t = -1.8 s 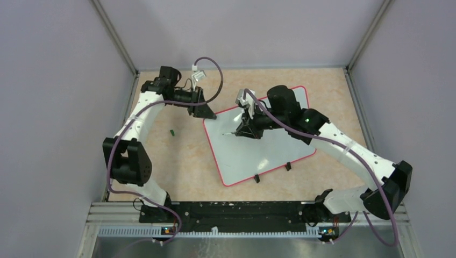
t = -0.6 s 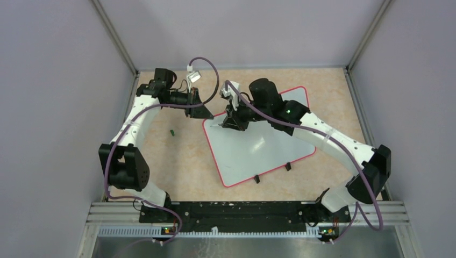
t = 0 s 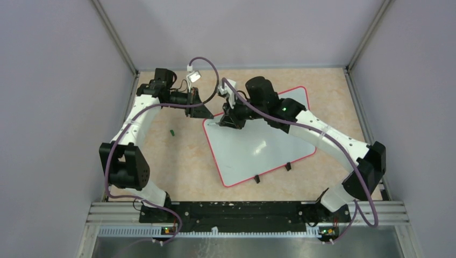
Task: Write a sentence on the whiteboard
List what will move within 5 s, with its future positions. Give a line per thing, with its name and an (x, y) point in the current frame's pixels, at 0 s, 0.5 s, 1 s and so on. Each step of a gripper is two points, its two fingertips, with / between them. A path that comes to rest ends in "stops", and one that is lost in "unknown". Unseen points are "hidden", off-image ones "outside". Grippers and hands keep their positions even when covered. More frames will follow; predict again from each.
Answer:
white marker with green tip: (221, 124) (220, 122) (220, 123) (222, 127) (224, 131) (226, 129) (228, 124) (226, 125) (224, 130) (225, 131) (232, 136)
robot's right gripper: (220, 123)/(220, 122) (219, 121)/(219, 120) (219, 122)/(219, 121) (223, 130)/(223, 129) (226, 138)/(226, 137) (225, 127)/(225, 126) (227, 122)/(228, 121) (225, 125)/(226, 124) (223, 129)/(223, 128) (224, 131)/(225, 131) (232, 136)/(232, 135)

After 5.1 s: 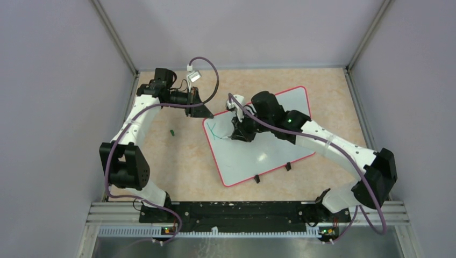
white marker with green tip: (233, 137) (233, 135) (233, 129) (232, 130) (234, 127) (235, 127) (235, 131) (234, 128) stops
robot's right gripper: (232, 136)/(233, 135) (233, 134)/(233, 134) (232, 128)/(233, 127) (230, 129)/(230, 129) (232, 126)/(232, 126) (233, 126)/(233, 125) (234, 135)/(234, 134) (233, 125)/(233, 125) stops

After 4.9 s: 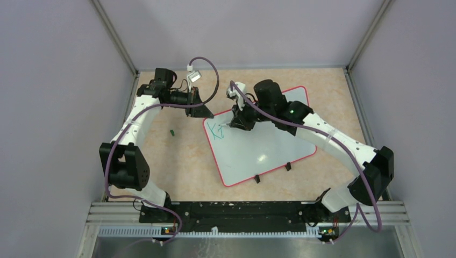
white marker with green tip: (232, 125) (232, 127) (237, 123) (237, 129) (237, 135) (237, 132) (238, 126) (241, 130) (244, 127) stops
robot's right gripper: (231, 124)/(231, 123) (232, 125)/(232, 125) (236, 122)/(236, 121) (236, 124)/(236, 123) (236, 134)/(237, 134) (236, 130)/(237, 129) (238, 124)/(238, 124) (240, 129)/(240, 129) (243, 130)/(243, 129) (245, 124)/(245, 124) (242, 124)/(243, 124)

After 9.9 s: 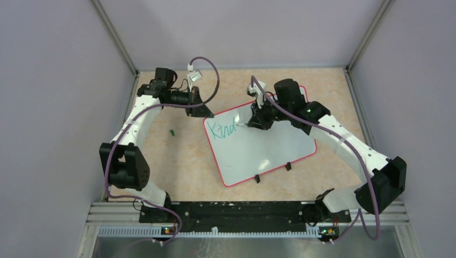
white marker with green tip: (249, 125) (249, 126) (250, 119) (252, 124) (253, 123) (254, 120) (255, 117) (255, 118) (255, 122) (256, 124) (259, 119)
robot's right gripper: (248, 124)/(249, 123) (248, 126)/(248, 126) (249, 118)/(250, 117) (251, 122)/(251, 122) (251, 125)/(251, 124) (252, 125)/(253, 124) (255, 117)/(256, 116) (253, 117)/(253, 116) (253, 122)/(254, 122) (256, 123)/(256, 122) (259, 118)/(259, 118)

